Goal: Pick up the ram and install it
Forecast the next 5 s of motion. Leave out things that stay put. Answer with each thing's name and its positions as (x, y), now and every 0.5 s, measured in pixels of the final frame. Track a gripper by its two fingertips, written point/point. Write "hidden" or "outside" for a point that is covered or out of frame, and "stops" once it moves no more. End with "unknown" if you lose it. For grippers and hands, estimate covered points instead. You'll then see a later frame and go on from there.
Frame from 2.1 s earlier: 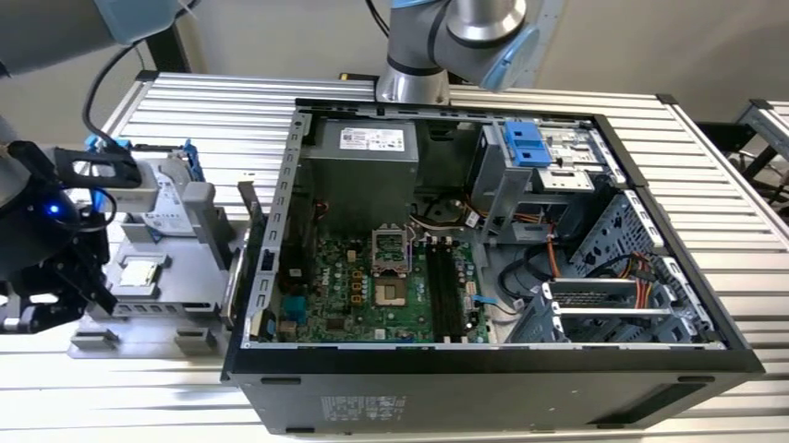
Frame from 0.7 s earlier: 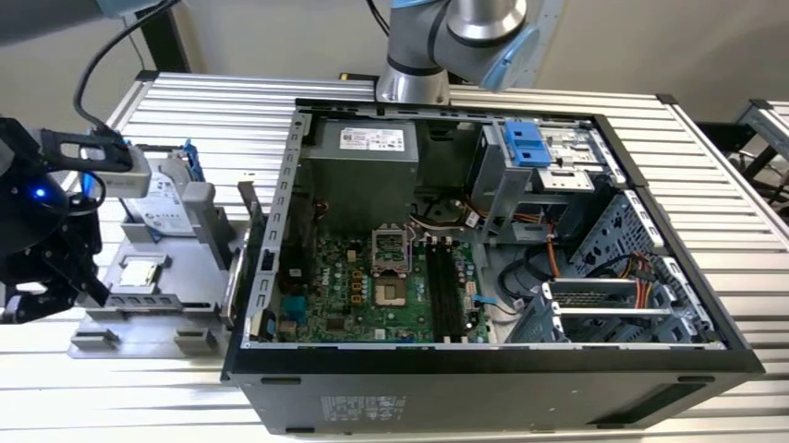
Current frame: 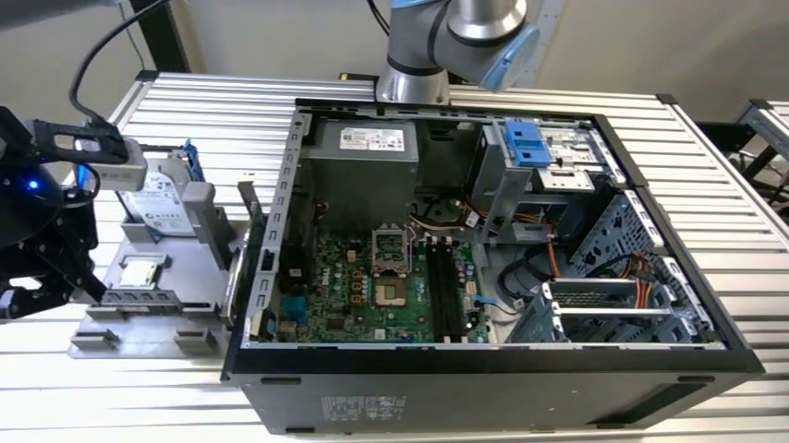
RAM stick: (108, 297) (106, 293) (103, 289) (100, 284) (95, 279) (91, 274) (86, 269) (82, 264) (77, 260) (73, 255) (67, 248)
gripper: (88, 296)/(88, 296) (85, 292)/(85, 292) (81, 288)/(81, 288) (77, 284)/(77, 284) (72, 279)/(72, 279) (67, 274)/(67, 274) (62, 268)/(62, 268) (58, 263)/(58, 263) (53, 258)/(53, 258) (48, 253)/(48, 253) (42, 246)/(42, 246)

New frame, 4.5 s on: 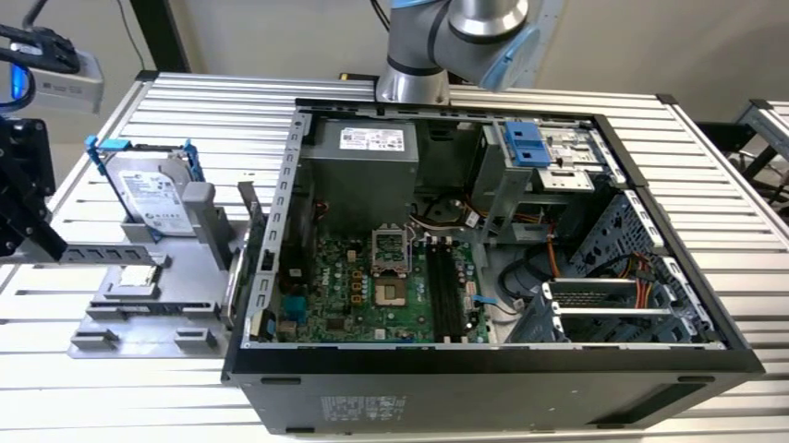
RAM stick: (73, 255) (67, 248) (61, 242) (55, 235) (49, 229) (56, 228) (67, 228) (77, 228) (96, 228) (116, 228) (134, 228)
gripper: (48, 253)/(48, 253) (42, 246)/(42, 246) (35, 239)/(35, 239) (28, 231)/(28, 231) (23, 226)/(23, 226) (23, 226)/(23, 226) (31, 226)/(31, 226) (54, 226)/(54, 226) (75, 226)/(75, 226) (94, 226)/(94, 226) (113, 226)/(113, 226)

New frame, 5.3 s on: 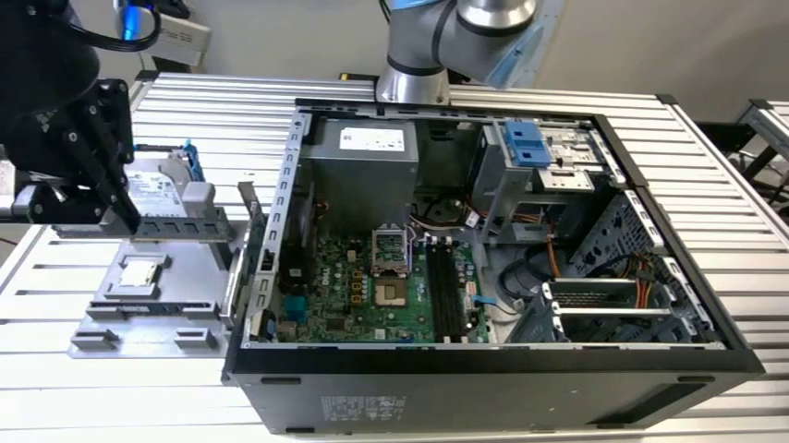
RAM stick: (145, 228) (162, 228) (178, 228) (194, 229) (214, 229) (233, 229) (252, 229) (271, 229) (289, 229) (308, 229) (327, 229)
gripper: (125, 227)/(125, 227) (144, 227)/(144, 227) (163, 227)/(163, 227) (182, 227)/(182, 227) (201, 227)/(201, 227) (220, 227)/(220, 227) (239, 227)/(239, 227) (259, 227)/(259, 227) (278, 228)/(278, 228) (297, 228)/(297, 228) (317, 228)/(317, 228)

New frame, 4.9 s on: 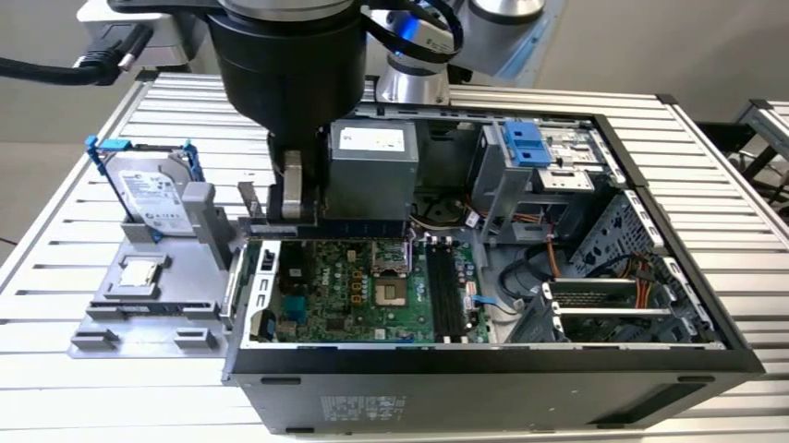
RAM stick: (323, 229) (343, 229) (363, 229) (383, 229) (402, 229) (426, 229) (448, 229) (470, 230) (486, 230) (496, 229) (503, 227)
gripper: (313, 228)/(313, 228) (333, 228)/(333, 228) (352, 228)/(352, 228) (371, 228)/(371, 228) (392, 228)/(392, 228) (413, 228)/(413, 228) (434, 228)/(434, 228) (455, 228)/(455, 228) (470, 228)/(470, 228) (481, 228)/(481, 228) (489, 227)/(489, 227)

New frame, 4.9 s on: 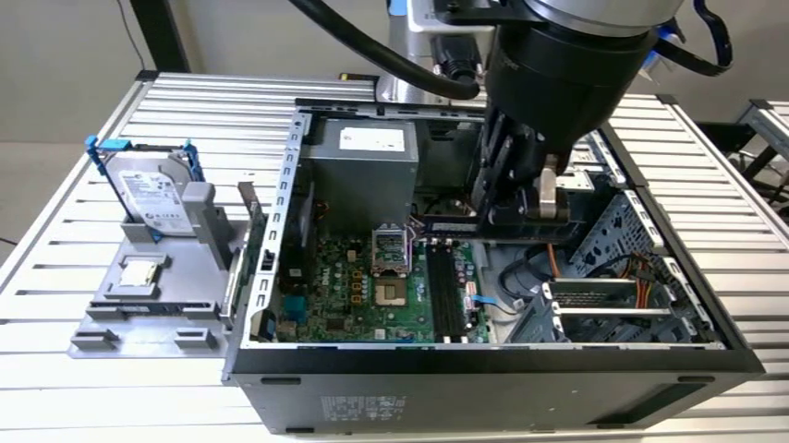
RAM stick: (503, 228) (505, 227) (505, 224) (504, 219) (498, 201) (492, 184) (486, 166) stops
gripper: (488, 227)/(488, 227) (491, 226)/(491, 226) (491, 226)/(491, 226) (489, 218)/(489, 218) (484, 199)/(484, 199) (479, 181)/(479, 181) (474, 165)/(474, 165) (473, 159)/(473, 159) stops

